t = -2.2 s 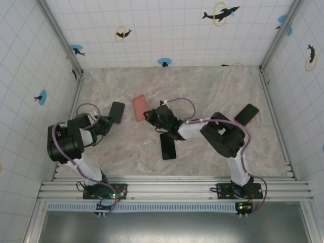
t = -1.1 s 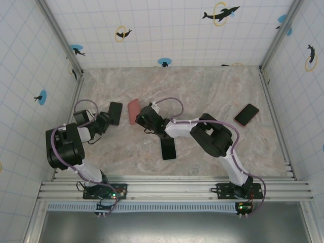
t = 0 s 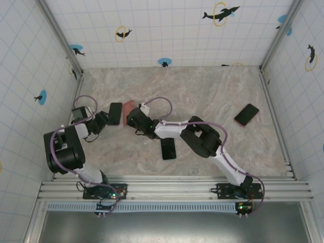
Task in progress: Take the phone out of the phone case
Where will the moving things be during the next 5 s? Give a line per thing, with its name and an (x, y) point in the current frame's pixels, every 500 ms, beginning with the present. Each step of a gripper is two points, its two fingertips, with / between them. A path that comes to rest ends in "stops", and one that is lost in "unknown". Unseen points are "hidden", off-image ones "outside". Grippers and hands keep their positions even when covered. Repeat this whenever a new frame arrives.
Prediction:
black phone: (168, 146) (168, 146) (168, 146) (168, 146) (168, 146) (168, 146) (168, 146) (169, 145) (169, 144) (168, 140) (166, 131)
light blue phone case: (168, 146) (168, 146) (168, 146) (168, 146) (168, 146) (168, 146) (168, 146) (169, 145) (169, 144) (168, 140) (166, 131)
robot's left gripper: (104, 124)/(111, 116) (104, 128)/(111, 119) (103, 124)/(112, 116) (114, 124)/(125, 116) (121, 130)/(133, 122) (124, 133)/(135, 125) (124, 134)/(135, 126) (124, 135)/(135, 127) (125, 136)/(136, 128) (138, 133)/(148, 127) (156, 125)/(162, 123)
robot's right gripper: (128, 116)/(133, 119) (127, 118)/(136, 119) (131, 116)/(141, 115) (152, 119)/(167, 118) (161, 141)/(178, 139) (159, 147)/(177, 145) (162, 148)/(178, 148) (162, 147)/(176, 147) (163, 146)/(176, 145) (160, 139)/(174, 136) (159, 132)/(172, 129)

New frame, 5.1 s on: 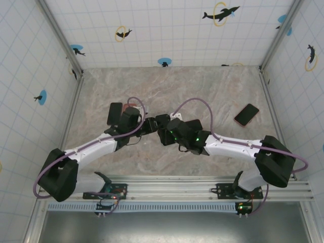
black phone: (166, 130) (168, 129) (167, 122) (171, 104) (172, 100) (173, 96) (172, 95) (172, 94) (172, 93) (173, 91) (174, 90)
light blue phone case: (166, 130) (168, 129) (167, 123) (170, 104) (171, 100) (172, 97) (172, 95) (172, 94) (172, 94) (173, 92) (174, 90)
robot's left gripper: (158, 124)/(162, 123) (163, 119)/(164, 119) (162, 113)/(163, 113) (163, 97)/(164, 96) (163, 91)/(163, 91) (163, 91)/(163, 90) (162, 89)/(163, 88) (168, 91)/(168, 90) (163, 88)/(163, 87) (164, 84)/(164, 83) (164, 83)/(165, 82)
robot's right gripper: (159, 131)/(172, 129) (161, 130)/(173, 128) (165, 127)/(180, 126) (173, 124)/(178, 126) (175, 114)/(176, 116) (175, 112)/(175, 113) (174, 110)/(175, 111) (176, 109)/(176, 109) (177, 112)/(180, 112) (177, 107)/(178, 107) (175, 106)/(176, 106)

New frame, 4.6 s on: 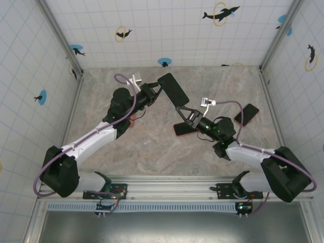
black phone: (174, 91) (174, 90) (175, 89) (175, 88) (176, 87) (176, 87) (176, 87) (177, 86) (179, 87) (180, 88) (180, 91)
light blue phone case: (173, 91) (174, 90) (175, 89) (175, 88) (176, 87) (176, 87) (176, 87) (177, 87) (179, 87) (180, 88) (180, 91)
robot's left gripper: (164, 84)/(164, 83) (165, 83)/(165, 82) (166, 83)/(166, 82) (166, 83)/(166, 82) (166, 82)/(166, 81) (167, 82)/(167, 81) (167, 82)/(167, 81) (168, 82)/(168, 81) (170, 81)/(170, 80) (173, 80)/(173, 80) (171, 84)/(171, 84)
robot's right gripper: (177, 107)/(177, 107) (175, 106)/(175, 106) (175, 105)/(175, 105) (176, 105)/(176, 105) (176, 104)/(176, 103) (177, 103)/(177, 102) (177, 103)/(178, 102) (178, 104)/(178, 103) (180, 103)/(181, 102) (183, 103)/(184, 102) (185, 110)/(187, 106)

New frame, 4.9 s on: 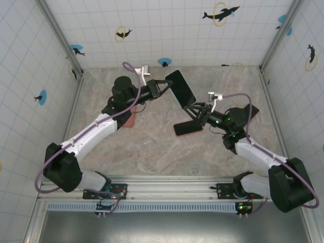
black phone: (181, 89) (176, 101) (173, 108) (172, 111) (172, 112) (171, 111) (171, 110) (170, 108) (171, 111) (172, 105) (172, 100)
light blue phone case: (181, 89) (176, 101) (173, 108) (172, 111) (172, 111) (171, 111) (171, 110) (170, 108) (171, 111) (172, 105) (172, 100)
robot's left gripper: (172, 83)/(172, 83) (170, 93)/(171, 93) (168, 101)/(168, 102) (168, 103)/(168, 104) (168, 104)/(168, 105) (167, 104)/(167, 105) (167, 102)/(166, 103) (166, 101)/(166, 102) (166, 101)/(166, 102) (164, 93)/(164, 93) (165, 89)/(166, 89)
robot's right gripper: (184, 106)/(186, 104) (184, 119)/(187, 113) (180, 129)/(180, 124) (176, 128)/(176, 125) (176, 128)/(176, 126) (175, 126)/(175, 124) (175, 122)/(175, 120) (174, 120)/(175, 117) (175, 118)/(176, 114) (176, 115)/(177, 114) (178, 109)/(178, 109)

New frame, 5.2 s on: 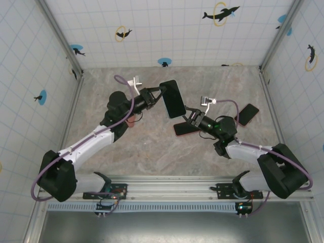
black phone: (173, 99) (174, 99) (175, 98) (177, 97) (177, 96) (177, 96) (176, 97) (175, 97) (174, 96) (173, 96) (160, 101)
robot's left gripper: (165, 89)/(165, 88) (163, 91)/(165, 88) (159, 97)/(164, 91) (171, 113)/(175, 108) (176, 111)/(178, 106) (178, 111)/(179, 106) (177, 112)/(178, 107) (173, 108)/(173, 104) (174, 104)/(174, 103) (174, 104)/(174, 103) (158, 106)/(158, 105)
robot's right gripper: (178, 108)/(178, 108) (179, 107)/(179, 107) (181, 105)/(181, 105) (182, 103)/(182, 103) (181, 104)/(181, 104) (181, 104)/(181, 104) (180, 104)/(180, 105) (178, 105)/(178, 105) (177, 105)/(177, 106) (179, 104)/(180, 104) (181, 106)/(182, 106)

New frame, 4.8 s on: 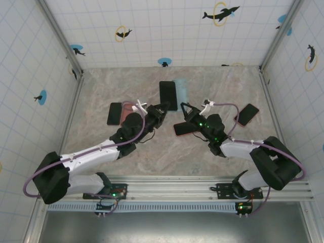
black phone: (169, 96) (147, 107) (146, 114) stops
light blue phone case: (180, 95) (175, 103) (170, 108) (169, 111) (168, 113) (167, 114) (166, 113) (164, 114) (161, 114) stops
robot's left gripper: (169, 104)/(169, 103) (148, 114)/(148, 113) (146, 119)/(146, 118) (147, 118)/(148, 118) (147, 118)/(148, 116) (145, 122)/(148, 118) (142, 122)/(147, 116) (139, 123)/(146, 118) (137, 125)/(144, 119) (136, 121)/(146, 114) (135, 120)/(146, 113)
robot's right gripper: (182, 103)/(183, 104) (177, 110)/(178, 111) (173, 115)/(174, 115) (172, 118)/(173, 118) (172, 120)/(172, 120) (171, 120)/(171, 121) (168, 118)/(169, 119) (167, 118)/(167, 119) (163, 119)/(164, 119) (159, 117)/(165, 120) (169, 111)/(181, 114)

